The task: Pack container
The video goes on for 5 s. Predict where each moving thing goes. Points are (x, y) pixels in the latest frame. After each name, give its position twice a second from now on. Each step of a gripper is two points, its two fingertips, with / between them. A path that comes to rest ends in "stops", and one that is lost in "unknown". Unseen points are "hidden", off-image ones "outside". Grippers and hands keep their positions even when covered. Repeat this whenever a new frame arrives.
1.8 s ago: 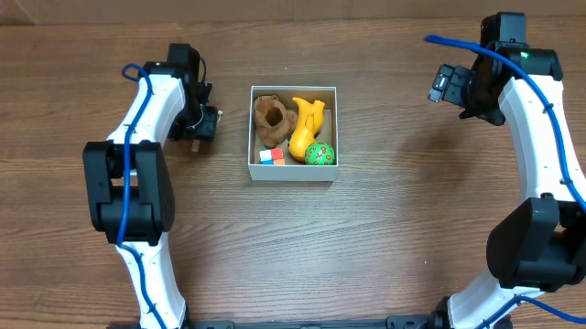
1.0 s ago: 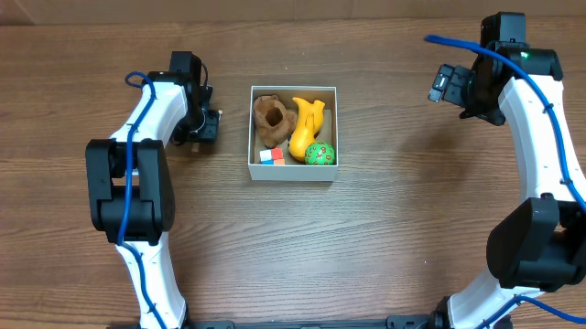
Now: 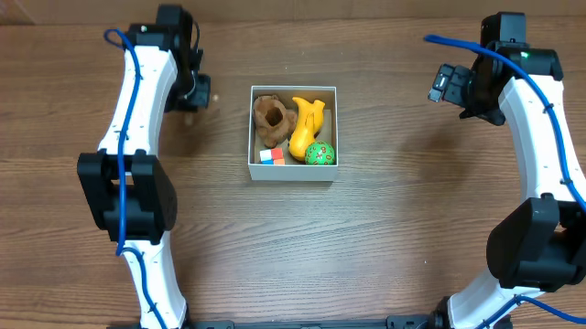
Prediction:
white rattle drum with wooden handle: (190, 100) (255, 99) (285, 122) (286, 129) (288, 136) stops
robot's left gripper: (192, 110)/(195, 110) (255, 107)/(258, 108) (281, 127)/(289, 129) (271, 107)/(296, 110) (159, 73)/(206, 60) stops
robot's right gripper: (436, 95)/(480, 110) (436, 95)/(480, 110) (436, 95)/(480, 110) (436, 95)/(480, 110) (436, 95)/(480, 110) (436, 95)/(480, 110) (442, 85)/(488, 101) (450, 115)/(516, 110) (485, 185)/(548, 174) (446, 178)/(499, 174) (436, 180)/(488, 177)

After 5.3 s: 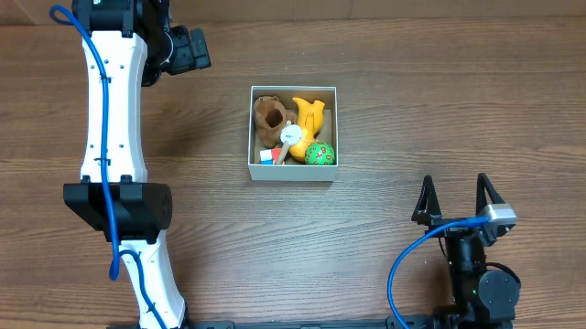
robot's left gripper: (159, 77)/(206, 63) (159, 77)/(206, 63) (159, 77)/(206, 63) (159, 77)/(206, 63) (145, 64)/(196, 49) (4, 159)/(92, 143) (41, 263)/(112, 244) (97, 174)/(152, 164) (133, 181)/(180, 176) (140, 186)/(189, 183) (149, 183)/(202, 188)
robot's right gripper: (429, 180)/(480, 178) (420, 185)/(467, 183) stops

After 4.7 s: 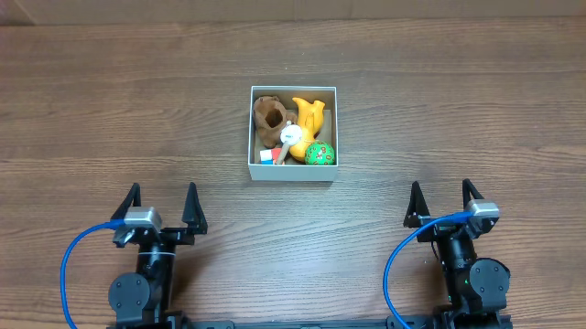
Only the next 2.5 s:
robot's left gripper: (140, 185)/(191, 185) (150, 183)/(202, 189) (158, 192)/(207, 198) stops

